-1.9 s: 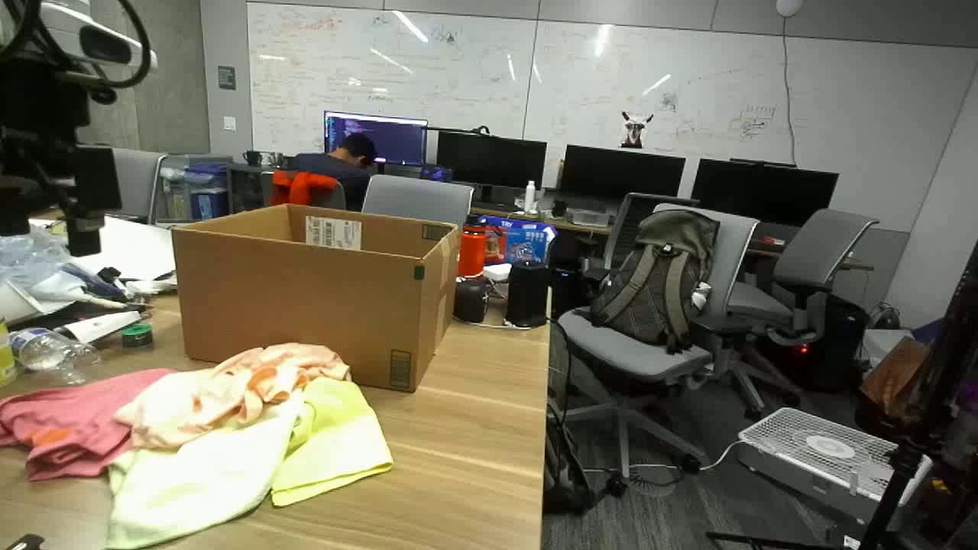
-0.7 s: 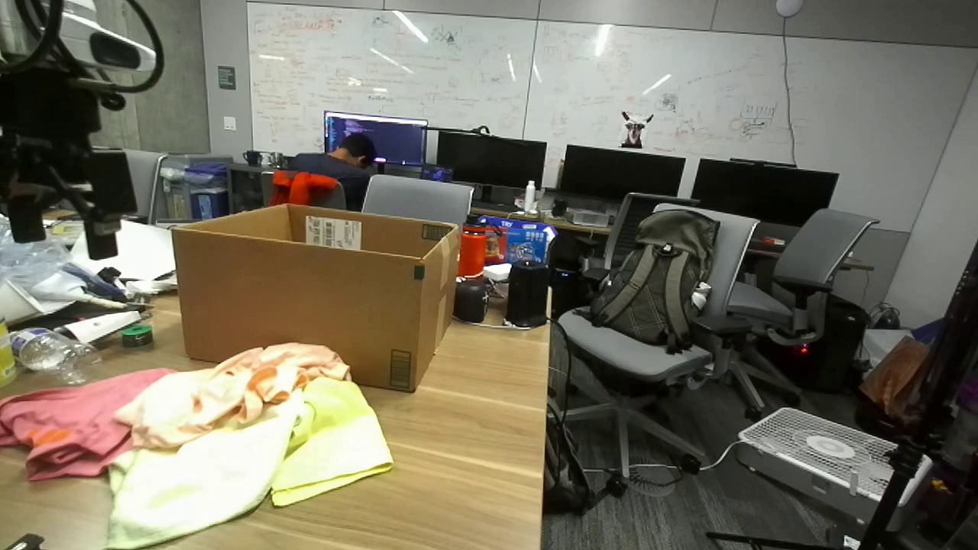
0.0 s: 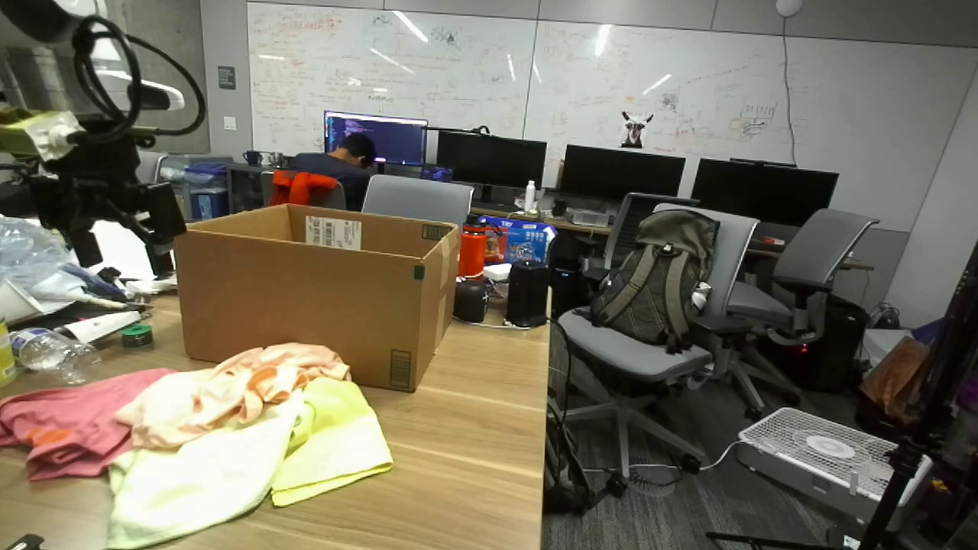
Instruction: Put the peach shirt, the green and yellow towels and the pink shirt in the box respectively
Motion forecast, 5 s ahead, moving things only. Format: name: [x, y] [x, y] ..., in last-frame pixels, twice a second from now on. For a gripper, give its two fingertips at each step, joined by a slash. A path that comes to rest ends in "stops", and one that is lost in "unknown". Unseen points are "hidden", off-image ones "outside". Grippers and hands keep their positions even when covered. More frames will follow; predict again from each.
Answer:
gripper: [163, 272]/[96, 266] [184, 290]/[122, 288] [226, 317]/[172, 315] [223, 340]/[171, 336] [199, 352]/[146, 344] [231, 367]/[182, 357] [239, 375]/[189, 365] [259, 382]/[210, 374] [285, 393]/[240, 386] [279, 388]/[256, 384] [273, 373]/[266, 372]

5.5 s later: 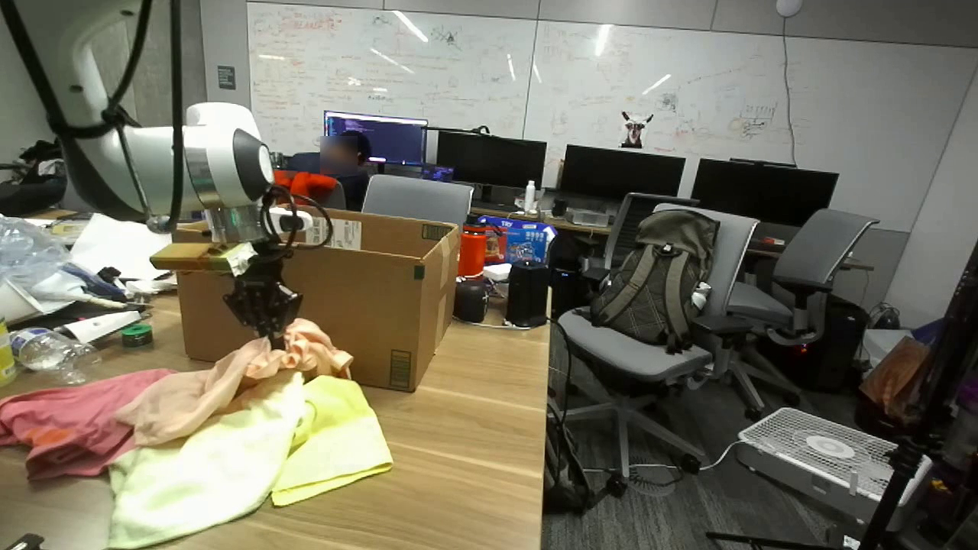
peach shirt: [235, 380] [243, 327] [246, 263] [252, 198] [264, 176] [280, 163] [297, 129] [313, 144] [329, 168] hidden hidden
gripper: [278, 351]/[271, 350] [271, 287]/[264, 288] [249, 201]/[242, 202] [256, 121]/[249, 122] [270, 97]/[263, 99] [295, 96]/[289, 97] [307, 52]/[302, 53] [321, 73]/[316, 74] [338, 100]/[329, 104] [347, 93]/[321, 103] [332, 104]/[301, 117]

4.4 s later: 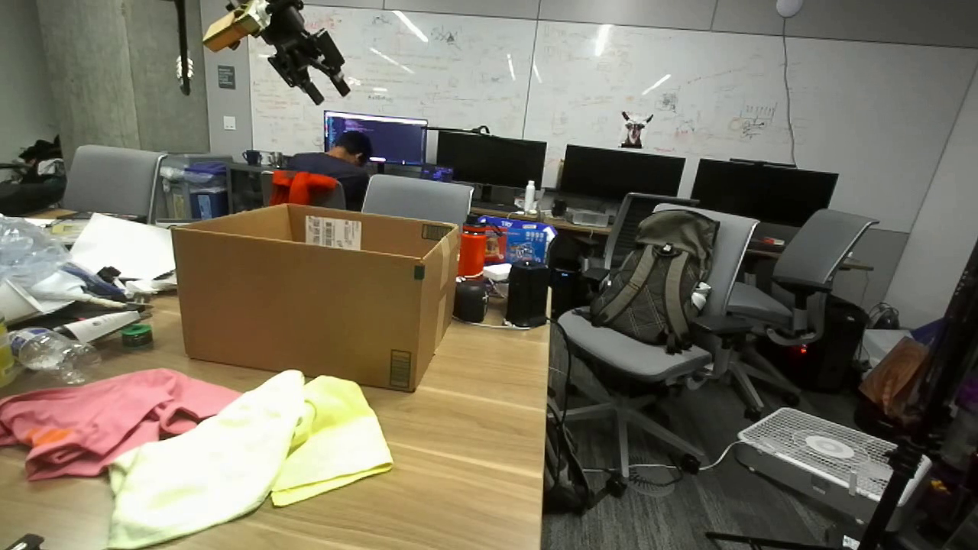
gripper: [347, 94]/[324, 103] [337, 101]/[307, 114] [318, 103]/[285, 120] [304, 117]/[268, 134] [308, 157]/[270, 171] [317, 172]/[278, 184] [292, 194]/[251, 197] [243, 246]/[205, 241] [235, 270]/[199, 264] [222, 292]/[188, 282] [213, 329]/[181, 315]

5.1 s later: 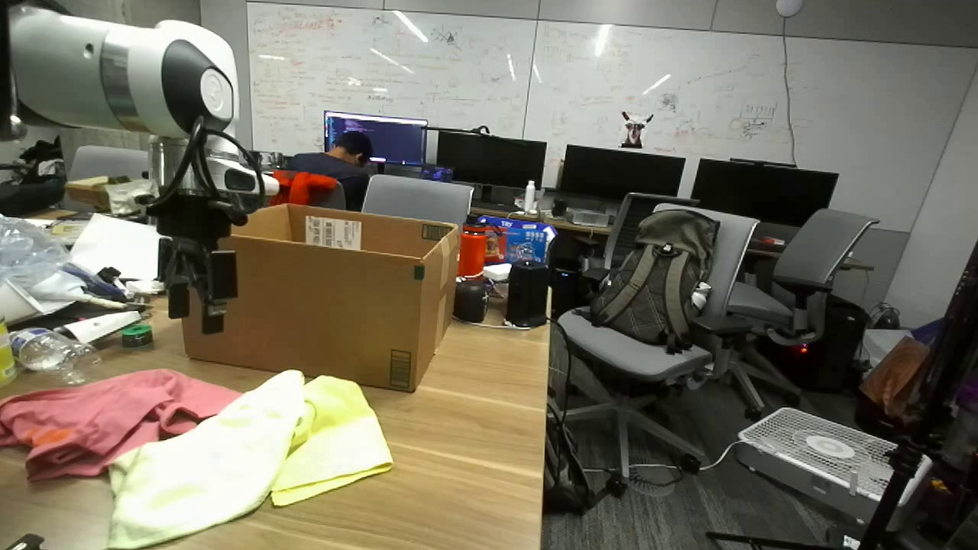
gripper: [213, 333]/[181, 319] [226, 352]/[195, 336] [256, 359]/[229, 340] [265, 373]/[239, 353] [275, 383]/[249, 363] [272, 395]/[249, 373] [266, 413]/[244, 388] [262, 425]/[242, 400] [260, 429]/[240, 403] [261, 432]/[241, 405] [261, 438]/[243, 410]

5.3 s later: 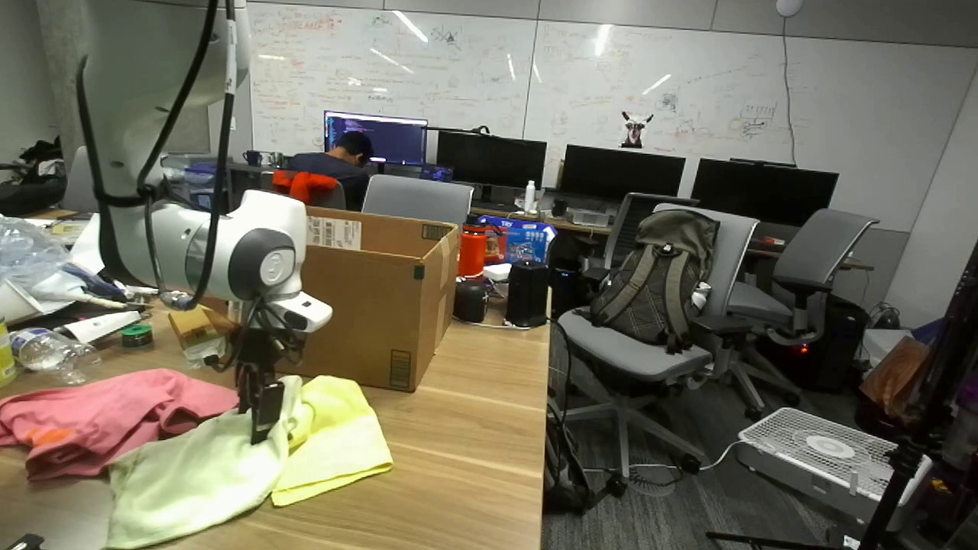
pale green towel: [208, 466] [206, 465] [215, 457] [237, 429] [257, 377] [252, 325] [269, 244] [308, 175] [318, 153] [305, 154] [296, 171]
gripper: [258, 442]/[244, 419] [254, 436]/[250, 429] [261, 424]/[259, 421] [270, 388]/[268, 386] [276, 337]/[274, 335] [264, 286]/[262, 286] [270, 202]/[268, 202] [314, 138]/[312, 138] [318, 120]/[315, 120] [302, 124]/[299, 125] [292, 141]/[289, 142]

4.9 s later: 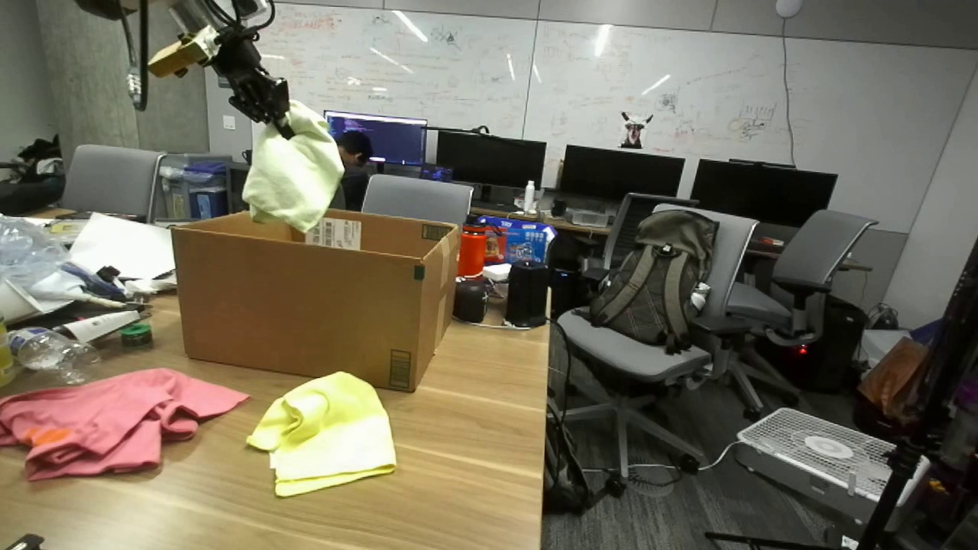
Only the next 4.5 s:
gripper: [292, 139]/[289, 140] [298, 148]/[294, 150] [310, 142]/[289, 150] [314, 139]/[284, 151] [308, 138]/[278, 152] [293, 136]/[262, 151] [260, 145]/[232, 159] [242, 185]/[216, 197] [247, 238]/[225, 241] [258, 269]/[242, 266]

